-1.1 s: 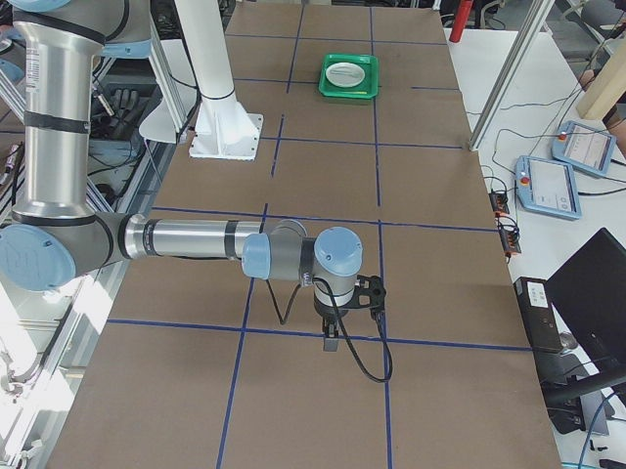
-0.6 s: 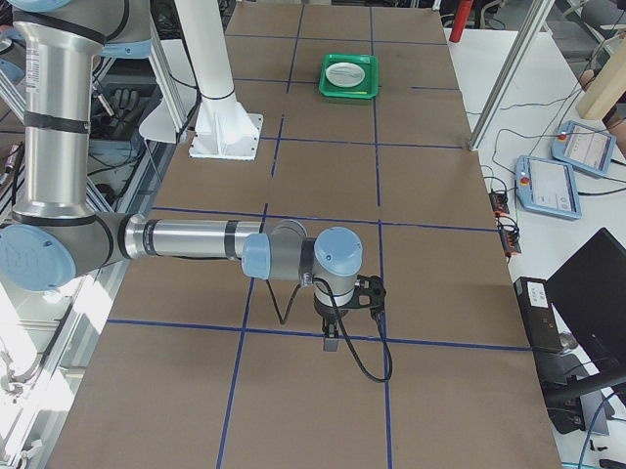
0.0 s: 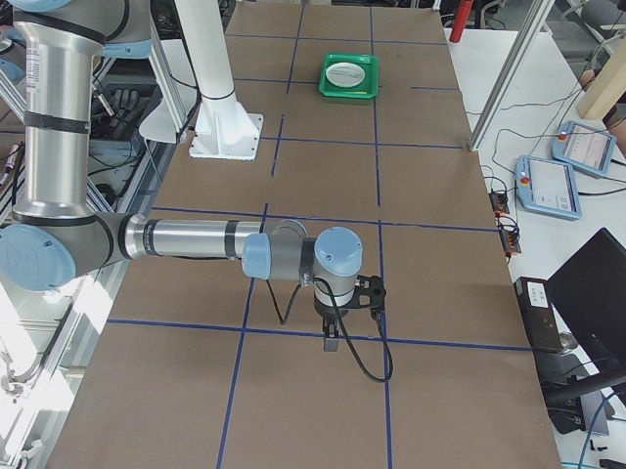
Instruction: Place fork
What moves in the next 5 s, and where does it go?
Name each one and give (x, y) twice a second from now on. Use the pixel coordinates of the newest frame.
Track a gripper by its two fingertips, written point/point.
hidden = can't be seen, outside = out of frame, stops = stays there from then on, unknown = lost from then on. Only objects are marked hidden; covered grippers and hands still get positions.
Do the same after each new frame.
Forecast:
pale green plastic fork: (345, 74) (345, 74) (345, 74) (345, 74) (345, 74) (345, 74) (345, 73) (348, 68) (351, 62) stops
robot's left gripper: (363, 1)/(361, 8) (360, 25)/(358, 33) (352, 50)/(349, 60) (347, 70)/(345, 78) (346, 75)/(344, 81) (345, 76)/(344, 80) (345, 77)/(344, 78) (349, 66)/(348, 67) (351, 62)/(351, 64) (351, 60)/(351, 64) (352, 52)/(351, 61)

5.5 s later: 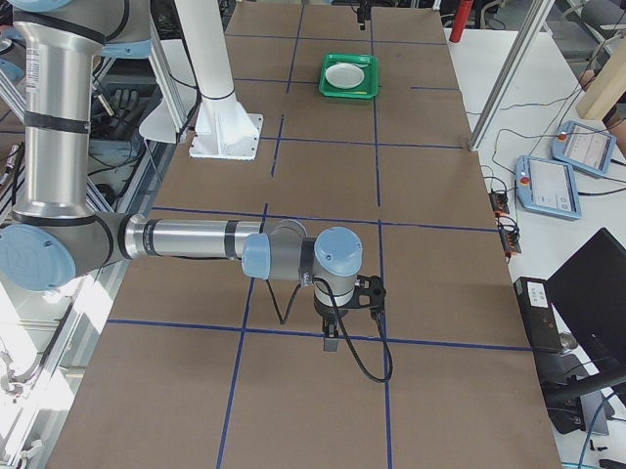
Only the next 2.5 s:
robot's left gripper: (365, 25)/(360, 35) outside/(360, 6) outside/(349, 1) stops

